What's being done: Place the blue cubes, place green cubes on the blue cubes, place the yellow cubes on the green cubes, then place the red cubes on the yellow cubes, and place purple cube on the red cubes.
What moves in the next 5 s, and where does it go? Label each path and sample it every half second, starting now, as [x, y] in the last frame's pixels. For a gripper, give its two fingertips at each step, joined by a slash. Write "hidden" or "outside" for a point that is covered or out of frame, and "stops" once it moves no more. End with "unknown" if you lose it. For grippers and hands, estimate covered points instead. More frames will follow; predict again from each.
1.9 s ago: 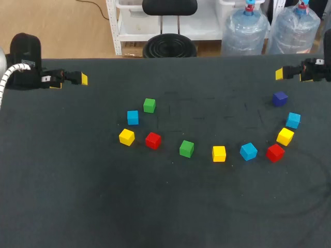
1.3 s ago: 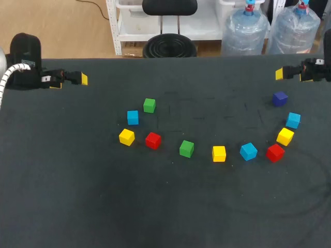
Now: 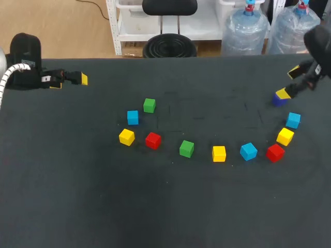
robot's right gripper: [280, 95]/[291, 77] [285, 103]/[280, 79] [289, 103]/[276, 81] [290, 101]/[274, 80] [276, 114]/[257, 92] [276, 140]/[254, 119] [267, 150]/[248, 130] [270, 154]/[251, 134] [269, 152]/[251, 132] [267, 156]/[248, 134] [266, 159]/[247, 137]

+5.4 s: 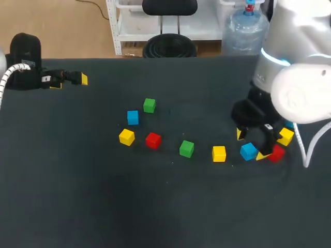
blue cube: [249, 151] [249, 152] [251, 149] [247, 135] [239, 126] [236, 125] [232, 126] [220, 126] [204, 123] [194, 123] [185, 123]
robot's right gripper: [259, 158]/[241, 139] [254, 155]/[246, 146] [254, 155]/[248, 148] [255, 134]/[251, 126] [240, 130]/[236, 122] [240, 128]/[236, 120] [239, 128]/[235, 120] [223, 127]/[220, 119] [208, 127]/[205, 119] [192, 123]/[191, 115] [182, 124]/[182, 116]

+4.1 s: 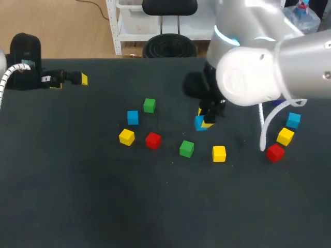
blue cube: [201, 123] [192, 123] [183, 123] [176, 123] [175, 123] stops
robot's right gripper: [205, 126]/[202, 118] [189, 122]/[188, 114] [181, 125]/[180, 117] [178, 127]/[177, 119] [176, 126]/[176, 118] [176, 126]/[175, 119] [175, 126]/[175, 119] [175, 126]/[175, 118] [175, 131]/[174, 111] [188, 119]/[187, 100] [224, 111]/[223, 95]

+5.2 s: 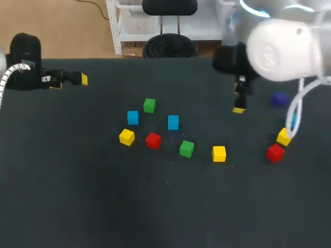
blue cube: [293, 120] [293, 120] [293, 120] [293, 120] [293, 120] [293, 120] [293, 120] [293, 120] [291, 118] [287, 114] [280, 109]
robot's right gripper: [238, 111]/[239, 93] [272, 115]/[276, 94] [290, 114]/[293, 96] [301, 120]/[305, 108] [303, 127]/[307, 113] [300, 126]/[304, 110] [299, 124]/[301, 113] [297, 126]/[297, 116] [298, 127]/[298, 118] [296, 123]/[296, 116] [285, 112]/[284, 105]

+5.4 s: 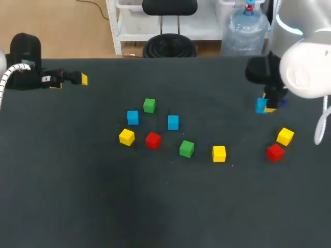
blue cube: [262, 106] [242, 103] [222, 109] [210, 113] [200, 117] [193, 120] [191, 121] [189, 122] stops
robot's right gripper: [268, 110]/[267, 102] [247, 108]/[246, 100] [227, 113]/[227, 105] [212, 119]/[211, 111] [201, 122]/[200, 114] [198, 125]/[197, 117] [195, 127]/[194, 120] stops

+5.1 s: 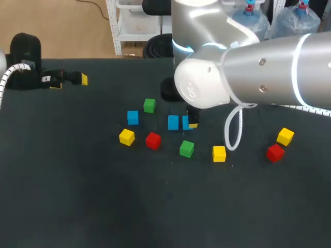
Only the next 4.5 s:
robot's right gripper: [193, 126]/[192, 119] [193, 126]/[192, 119] [193, 126]/[192, 119] [193, 126]/[192, 119] [193, 126]/[192, 119] [194, 130]/[192, 115] [195, 126]/[192, 105] [205, 112]/[206, 90] [220, 108]/[223, 84] [233, 106]/[239, 83]

